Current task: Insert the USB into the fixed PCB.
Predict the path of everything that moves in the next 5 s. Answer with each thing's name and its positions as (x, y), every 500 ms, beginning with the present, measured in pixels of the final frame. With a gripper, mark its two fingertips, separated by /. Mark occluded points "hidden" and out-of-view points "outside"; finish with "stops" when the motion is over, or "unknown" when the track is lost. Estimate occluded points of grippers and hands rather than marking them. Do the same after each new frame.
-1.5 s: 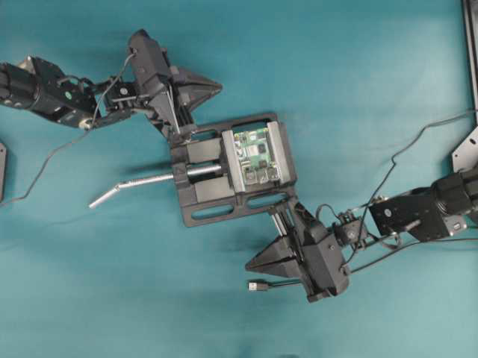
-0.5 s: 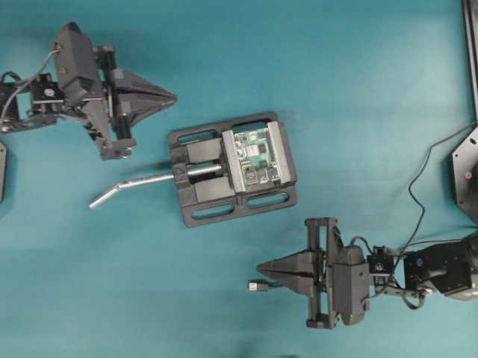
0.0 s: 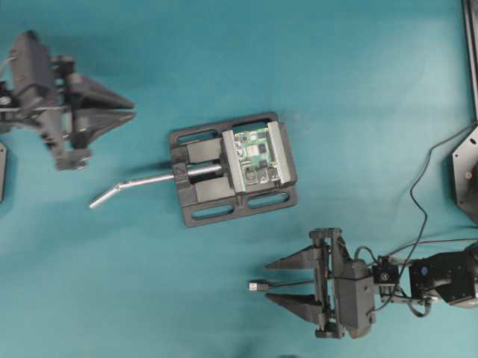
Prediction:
black USB plug: (258, 286) (258, 286) (258, 286) (258, 287) (258, 288) (257, 282) (255, 261) (253, 243) (262, 226) (270, 220) (280, 215)
robot's left gripper: (135, 106)/(139, 124) (70, 110)/(73, 130) (60, 113)/(63, 134) (60, 114)/(63, 134) (61, 115)/(63, 135) stops
robot's right gripper: (276, 305)/(273, 268) (273, 305)/(271, 270) (274, 303)/(272, 269) (275, 297)/(274, 281) (275, 296)/(274, 283) (271, 296)/(270, 283) (267, 265)/(271, 253) (261, 252)/(269, 242) (266, 238)/(276, 231) (273, 230)/(285, 224) (278, 227)/(290, 223)

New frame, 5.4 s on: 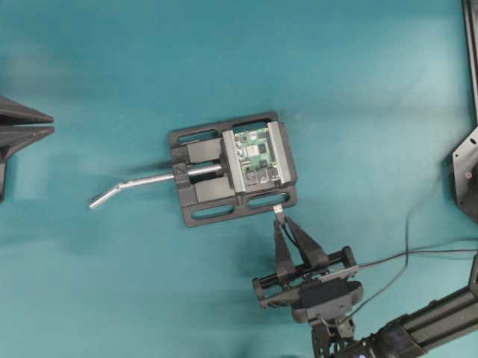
black USB plug: (280, 214) (280, 211) (280, 207) (279, 203) (278, 199) (277, 195) (278, 193) (277, 191) stops
robot's right gripper: (279, 225)/(292, 221) (281, 224)/(294, 220) (278, 218)/(291, 215) (276, 213)/(288, 210) (276, 210)/(289, 207) (275, 206)/(288, 203) (277, 204)/(290, 202) (276, 202)/(288, 200) (275, 200)/(287, 197) stops

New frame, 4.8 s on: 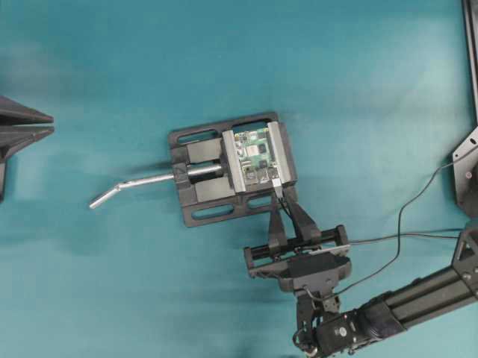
robot's right gripper: (276, 199)/(289, 196) (275, 197)/(287, 194) (275, 195)/(288, 193) (276, 194)/(289, 192) (276, 194)/(288, 191) (276, 190)/(289, 188) (273, 187)/(286, 184) stops

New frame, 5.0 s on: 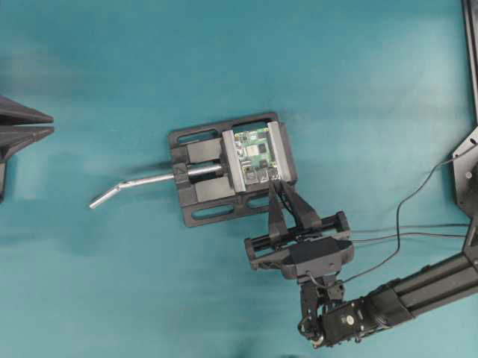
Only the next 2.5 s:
robot's right gripper: (275, 186)/(287, 183) (275, 189)/(288, 185) (275, 191)/(290, 187) (273, 197)/(293, 191) (274, 196)/(303, 187) (279, 210)/(312, 185)

